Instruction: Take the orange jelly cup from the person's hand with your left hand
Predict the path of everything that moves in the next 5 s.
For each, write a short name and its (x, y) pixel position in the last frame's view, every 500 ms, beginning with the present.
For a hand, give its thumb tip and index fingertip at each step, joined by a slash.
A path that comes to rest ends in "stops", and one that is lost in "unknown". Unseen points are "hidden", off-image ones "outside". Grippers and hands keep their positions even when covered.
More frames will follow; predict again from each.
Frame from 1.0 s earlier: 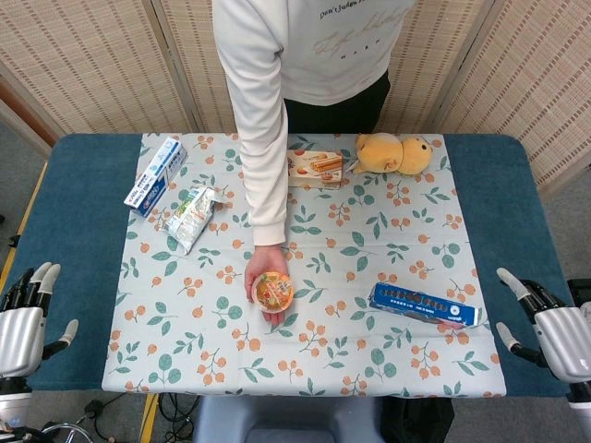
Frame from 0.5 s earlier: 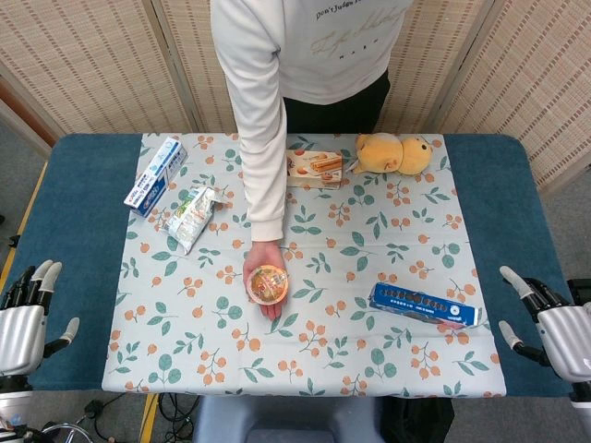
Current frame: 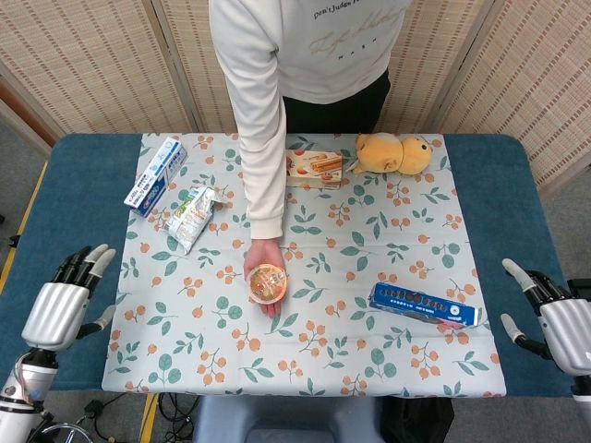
orange jelly cup: (267, 283) (267, 283) (267, 283) (267, 283) (267, 283) (264, 284) (208, 272) (186, 272) (181, 273) stops
left robot hand: (114, 306)/(114, 250) (178, 308)/(205, 259) (220, 305)/(252, 265) (251, 305)/(288, 273) (262, 305)/(299, 276) (259, 304)/(284, 275) (208, 292)/(229, 258) (188, 293)/(208, 256) (180, 291)/(203, 246) (149, 284)/(159, 235) (97, 310)/(89, 255)
right robot hand: (503, 315)/(504, 260) (505, 314)/(505, 259) (509, 316)/(511, 261) (515, 317)/(517, 263) (523, 320)/(527, 265) (521, 318)/(525, 264) (513, 316)/(514, 261) (510, 315)/(512, 260) (514, 315)/(516, 260) (517, 314)/(519, 260) (509, 315)/(511, 261)

